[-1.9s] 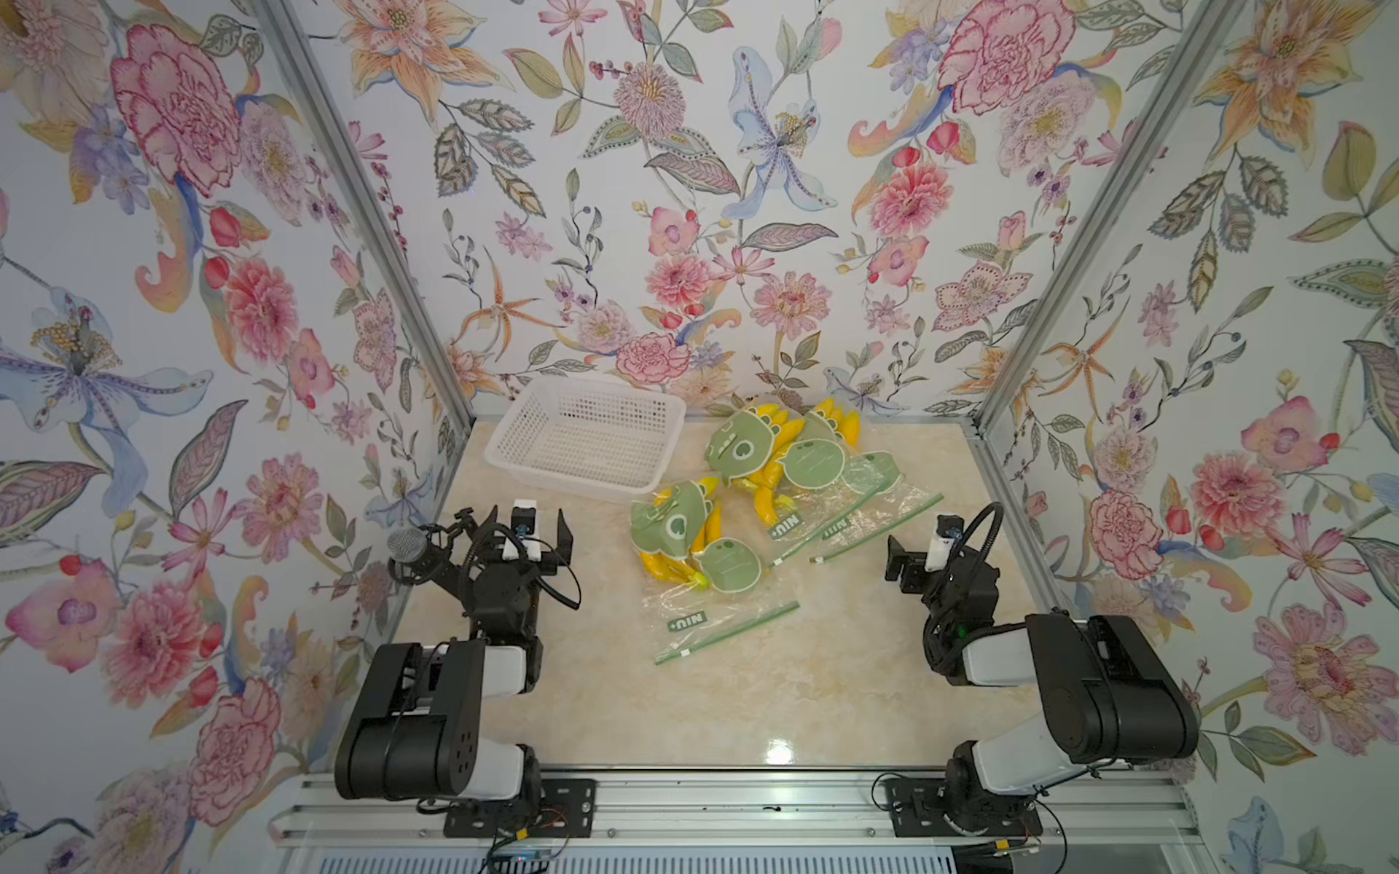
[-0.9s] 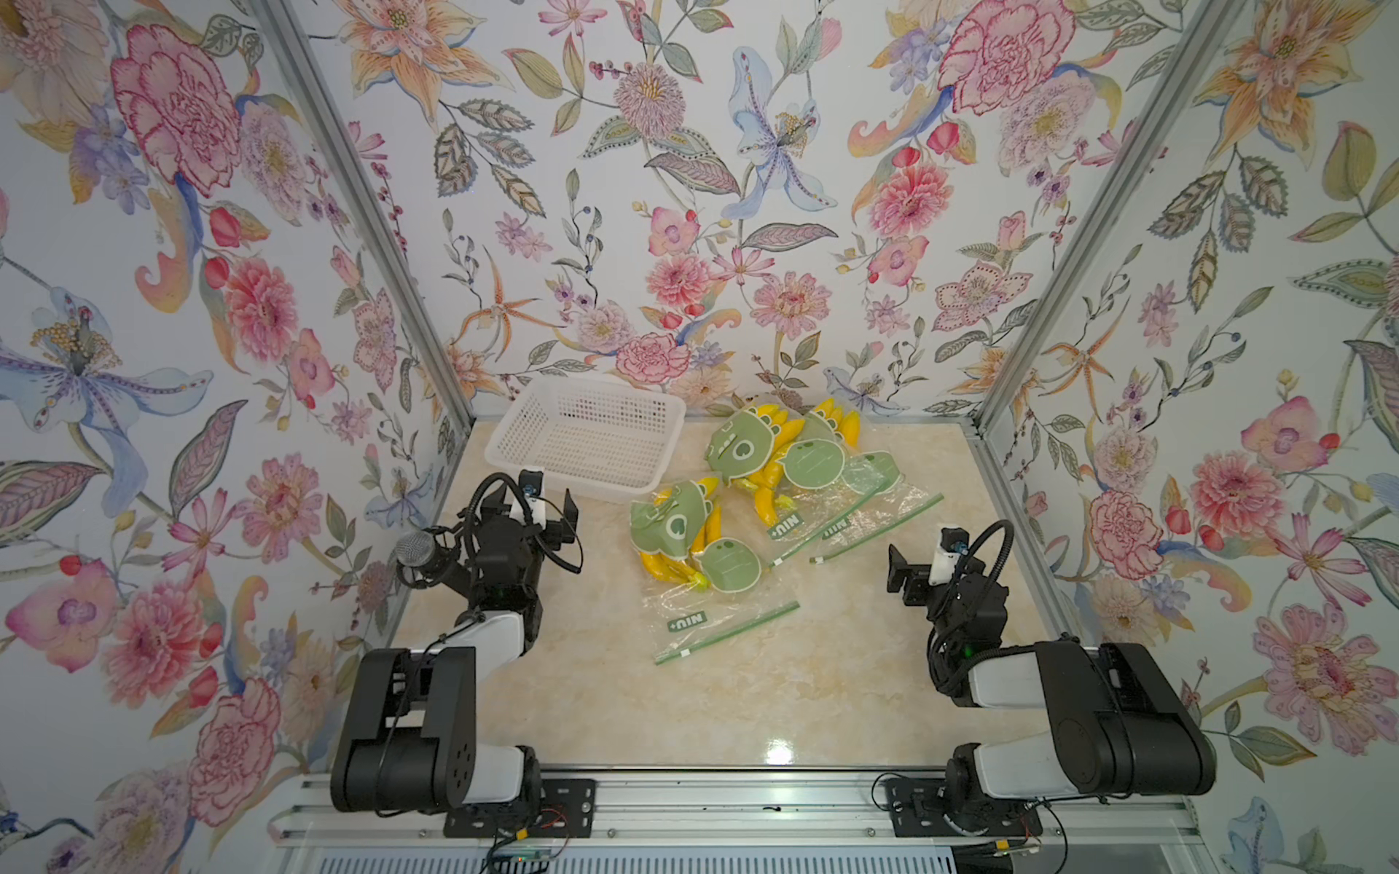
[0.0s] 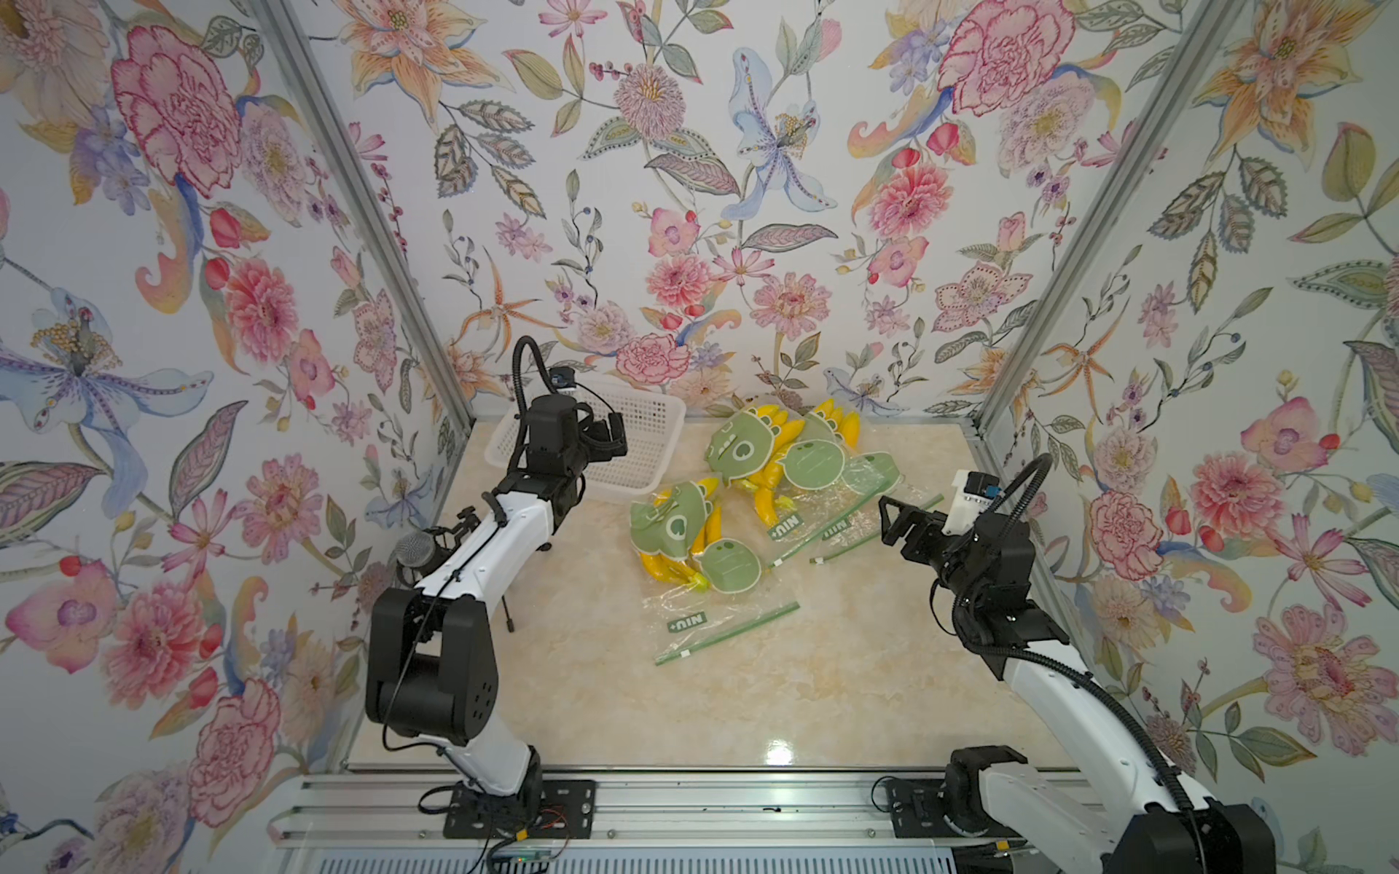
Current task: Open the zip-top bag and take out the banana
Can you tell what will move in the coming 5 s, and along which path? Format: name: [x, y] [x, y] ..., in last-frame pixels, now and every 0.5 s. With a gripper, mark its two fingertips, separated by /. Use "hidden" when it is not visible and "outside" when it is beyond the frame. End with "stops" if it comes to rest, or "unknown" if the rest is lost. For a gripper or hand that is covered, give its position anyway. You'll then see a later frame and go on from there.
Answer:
zip-top bag with green print: [704, 570] [710, 574] [716, 578] [717, 579] [717, 579] [717, 579] [717, 580] [717, 581] [734, 578] [753, 575] [759, 572]
yellow banana: [673, 570] [680, 576] [687, 582] [689, 583] [689, 583] [689, 584] [691, 586] [693, 588] [710, 592] [729, 596] [736, 598]
white plastic basket: [586, 435] [612, 435] [638, 435] stops
left gripper: [584, 411]/[621, 413] [660, 418]/[689, 420] [737, 425]/[758, 427] [722, 474]/[739, 476] [692, 543]/[705, 549] [682, 599]/[693, 609] [687, 610]/[698, 617] [693, 621]/[704, 625] [718, 641]/[728, 646] [744, 662]/[753, 668] [756, 666]/[765, 673]
right gripper: [881, 498]/[916, 507] [857, 515]/[882, 531] [833, 532]/[848, 555] [795, 562]/[809, 587] [765, 593]/[776, 618] [761, 614]/[765, 635] [769, 621]/[772, 639] [776, 627]/[778, 642] [797, 597]/[801, 610] [820, 566]/[826, 575] [830, 559]/[836, 567]

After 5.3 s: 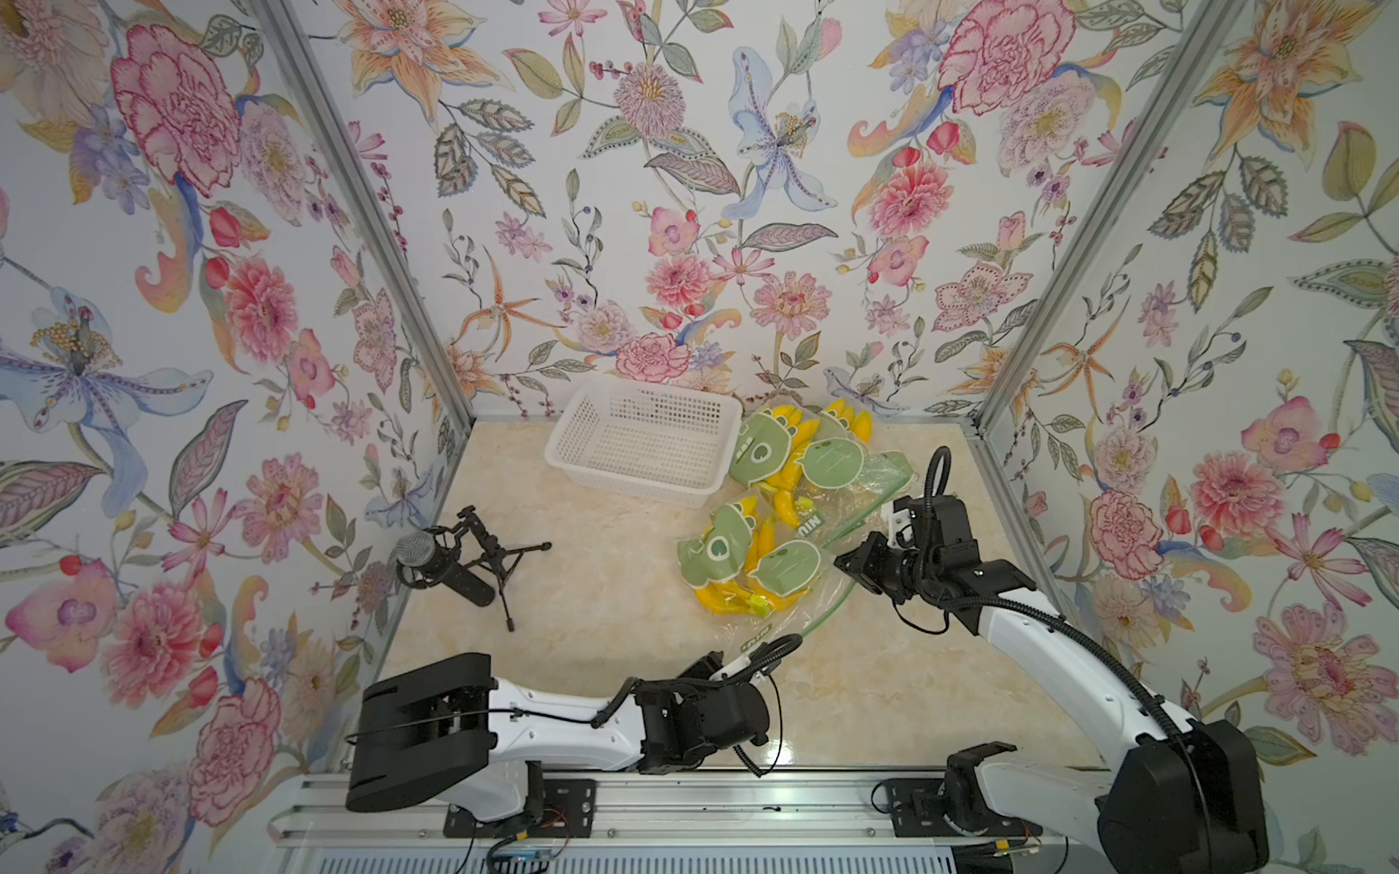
left gripper: [761, 666]/[769, 673] [759, 657]/[768, 664] [749, 634]/[758, 640] [736, 616]/[744, 620] [731, 615]/[739, 620] [726, 614]/[734, 619] stops
right gripper: [835, 559]/[839, 566] [839, 559]/[844, 568] [833, 553]/[833, 571] [810, 565]/[788, 592] [782, 584]/[772, 603] [754, 602]/[756, 614] [745, 608]/[749, 617] [749, 605]/[747, 616] [753, 602]/[746, 615] [748, 607]/[741, 621] [740, 613]/[737, 624]

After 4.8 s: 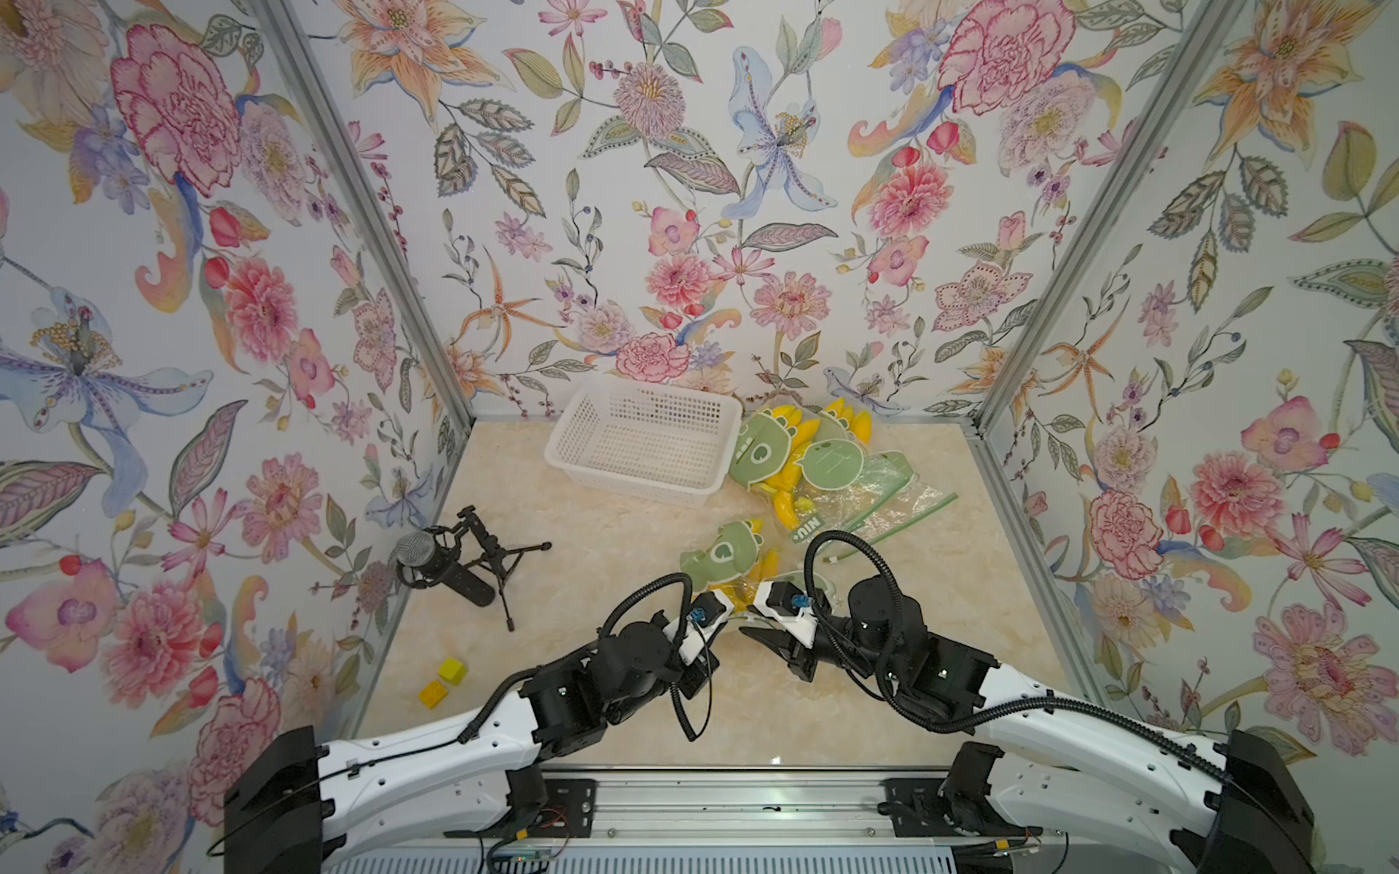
zip-top bag with green print: [739, 572] [737, 570] [732, 566] [715, 559] stops
yellow banana: [734, 592] [732, 590] [726, 586] [699, 568] [692, 577] [685, 587] [680, 594] hidden hidden hidden hidden
left gripper: [721, 610]/[730, 614] [717, 607]/[726, 612] [704, 594]/[713, 599] [654, 570]/[662, 575] [641, 555]/[659, 558] [629, 539]/[656, 542] [633, 532]/[666, 536] [705, 558]/[729, 574] [718, 564]/[736, 578] [717, 564]/[730, 574] [716, 562]/[727, 571]
right gripper: [741, 614]/[737, 627] [739, 612]/[737, 621] [739, 610]/[737, 618] [748, 599]/[743, 607] [761, 589]/[760, 598] [774, 580]/[776, 589] [785, 573]/[789, 582] [785, 574]/[789, 583] [784, 582]/[782, 590] [783, 591]/[773, 598] [783, 602]/[773, 609]

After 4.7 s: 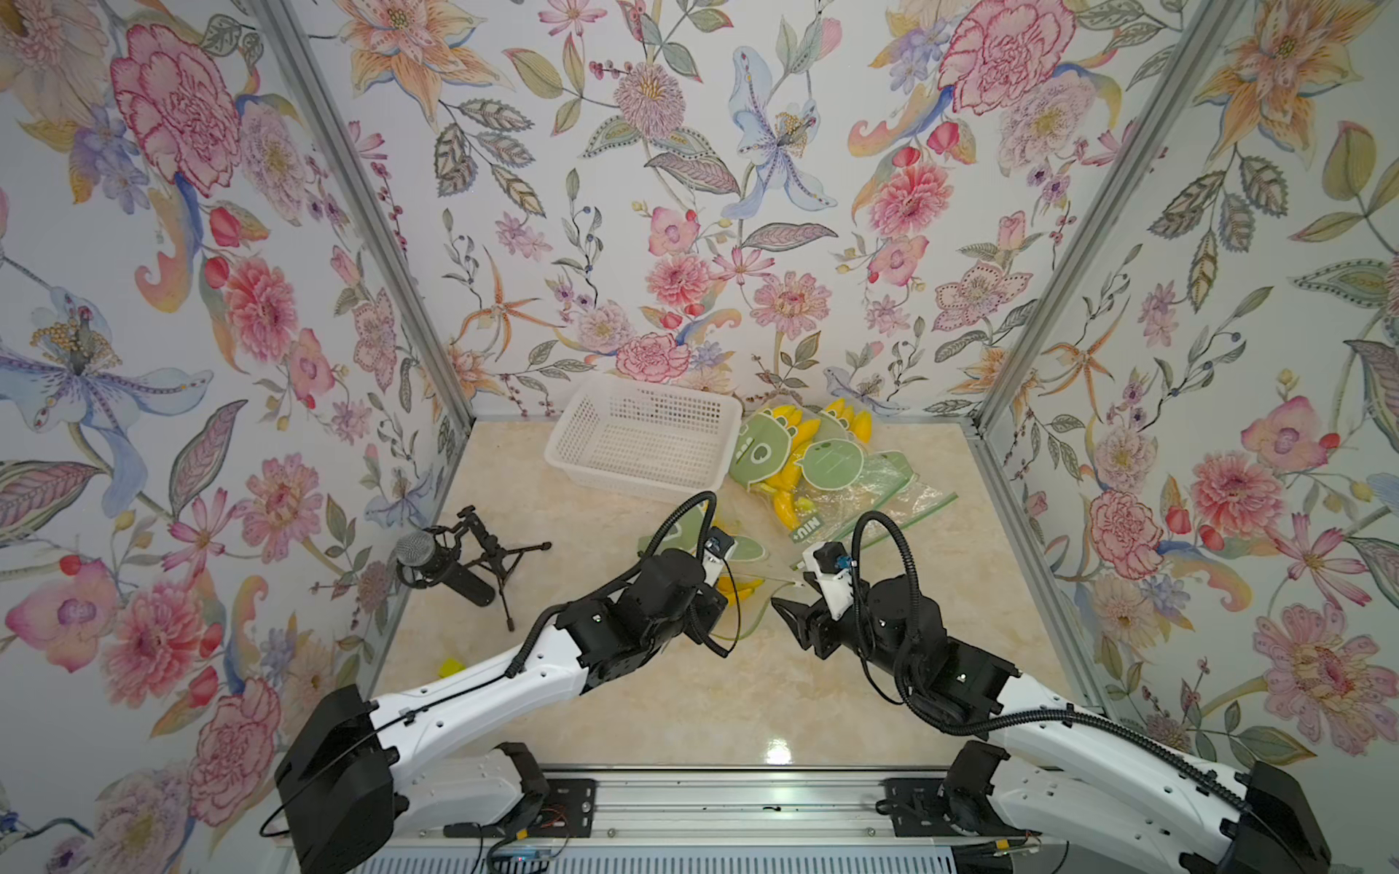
zip-top bag with green print: [713, 568] [714, 568] [715, 568] [714, 577] [713, 586] [707, 592] [698, 595] [688, 598] [691, 599] [723, 598] [737, 596]
yellow banana: hidden hidden hidden hidden [684, 586] [682, 585] [679, 583] [676, 582] [687, 581] [735, 581] [746, 579]
left gripper: [717, 564]/[728, 572] [715, 560]/[726, 569] [713, 557]/[724, 566] [710, 577]/[721, 586] [707, 597]/[718, 606] [685, 611]/[697, 618] [651, 620]/[663, 625] [617, 630]/[630, 632] [598, 617]/[617, 620] [600, 614]/[640, 621] [627, 630]/[663, 639]
right gripper: [783, 594]/[769, 601] [783, 606]/[775, 615] [783, 618]/[780, 629] [772, 599]/[774, 615] [761, 580]/[768, 600] [744, 564]/[753, 584] [724, 550]/[733, 568] [704, 536]/[712, 552] [724, 542]/[731, 549] [776, 536]/[782, 545] [794, 539]/[798, 550]

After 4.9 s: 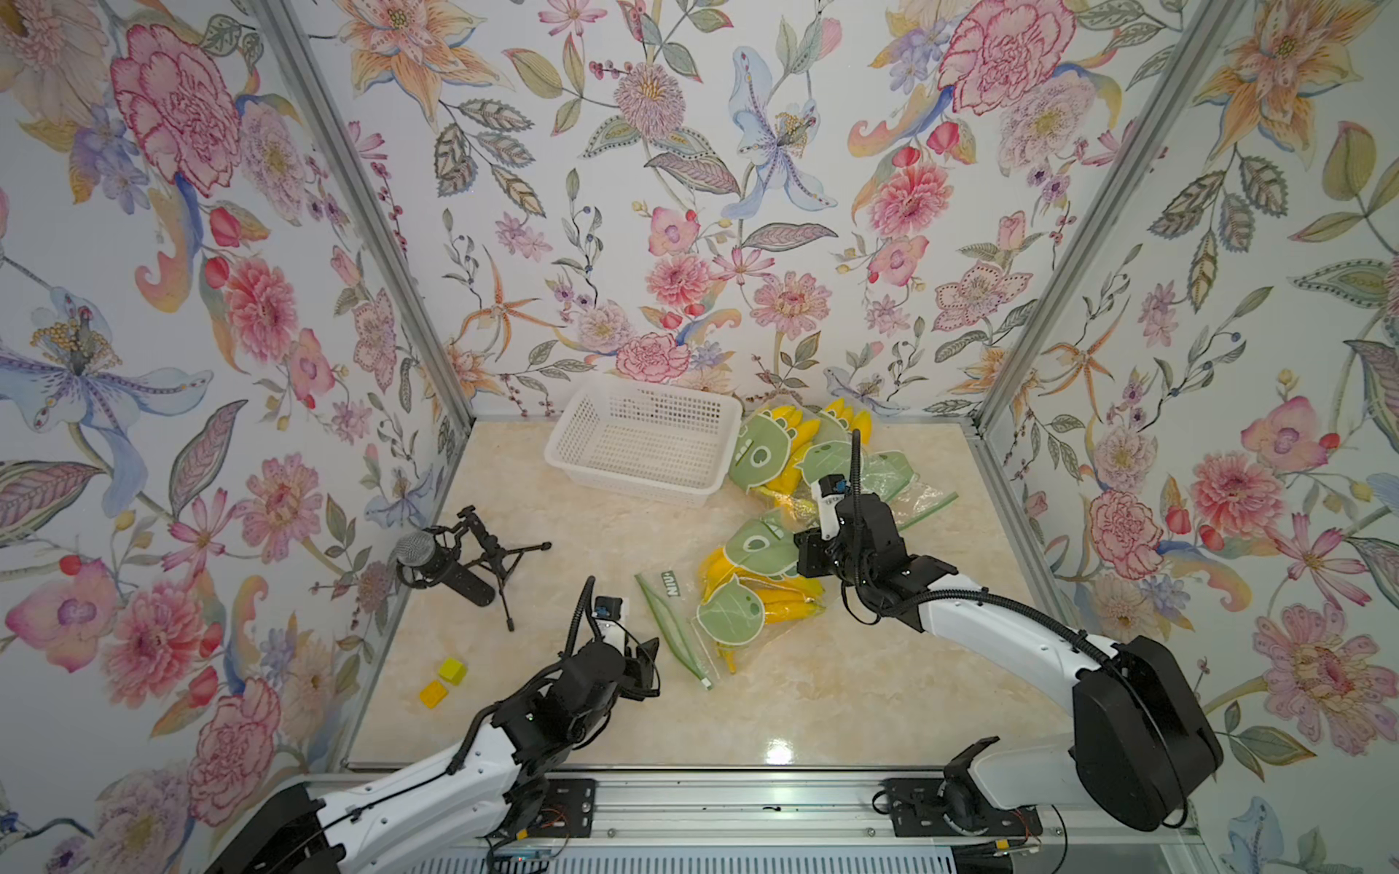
yellow banana: [745, 579] [747, 580] [749, 581] [750, 582] [750, 586] [745, 588] [722, 584] [677, 579] [648, 538] [643, 476] [653, 429]
left gripper: [621, 631]/[658, 640] [650, 623]/[682, 636] [680, 615]/[707, 632] [704, 609]/[728, 631] [721, 607]/[745, 636] [717, 603]/[739, 627] [692, 607]/[707, 620] [645, 594]/[659, 604] [617, 545]/[630, 554] [615, 480]/[627, 489] [628, 431]/[639, 440]
right gripper: [794, 538]/[798, 548] [796, 545]/[800, 556] [799, 553]/[801, 564] [799, 558]/[802, 569] [798, 562]/[800, 572] [802, 562]/[804, 572] [813, 561]/[815, 572] [820, 563]/[822, 574] stops

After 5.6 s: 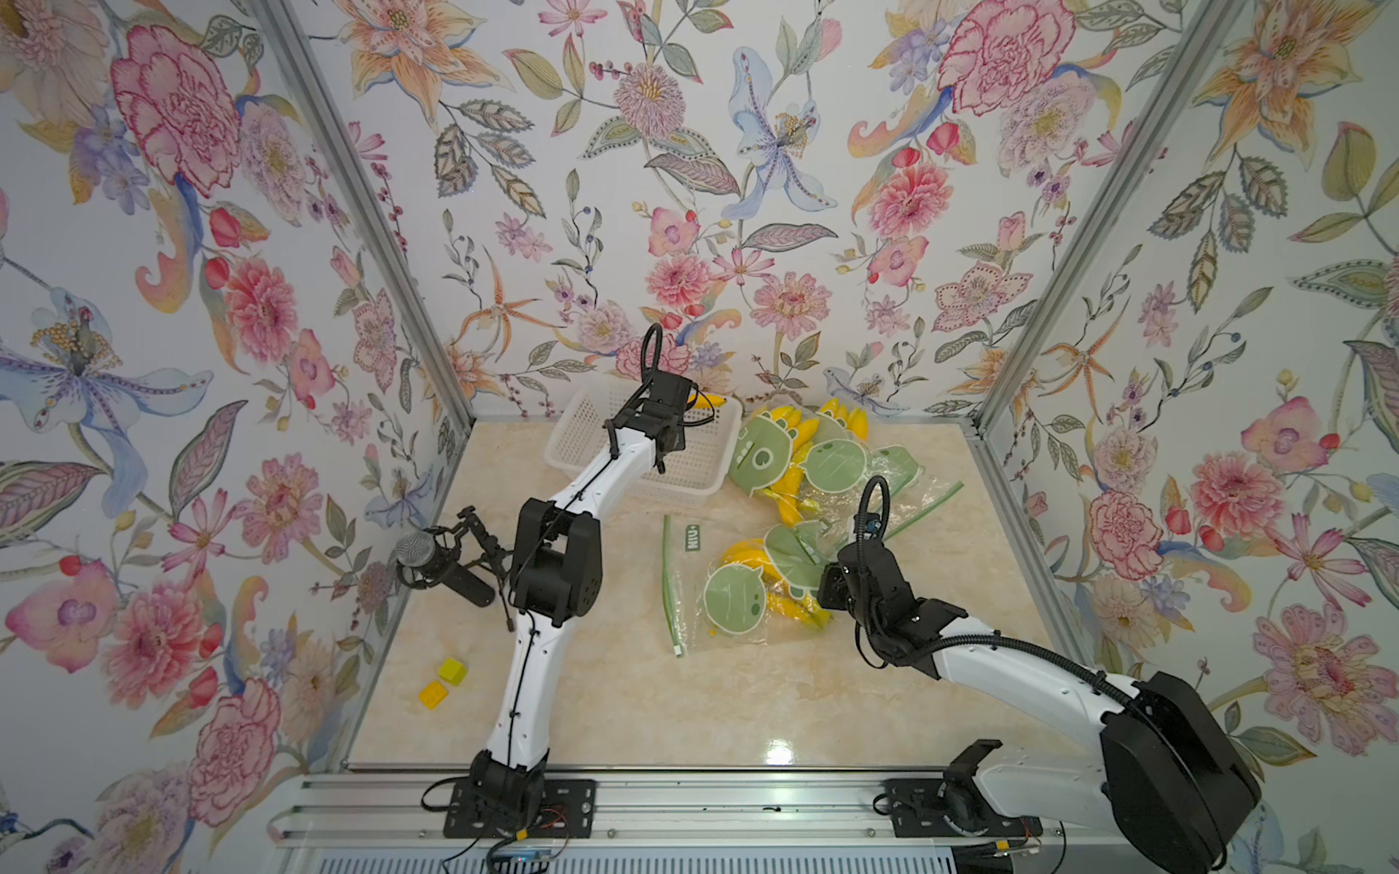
yellow banana: [691, 400] [682, 452] [682, 474] stops
white plastic basket: [643, 435] [640, 441] [636, 468] stops
left gripper: [669, 400]/[680, 411] [667, 454]/[678, 465] [658, 474]/[680, 485] [614, 516]/[647, 522] [640, 561]/[670, 572] [668, 602]/[696, 618] [703, 623]/[729, 642] [723, 613]/[749, 639] [710, 608]/[735, 632] stops

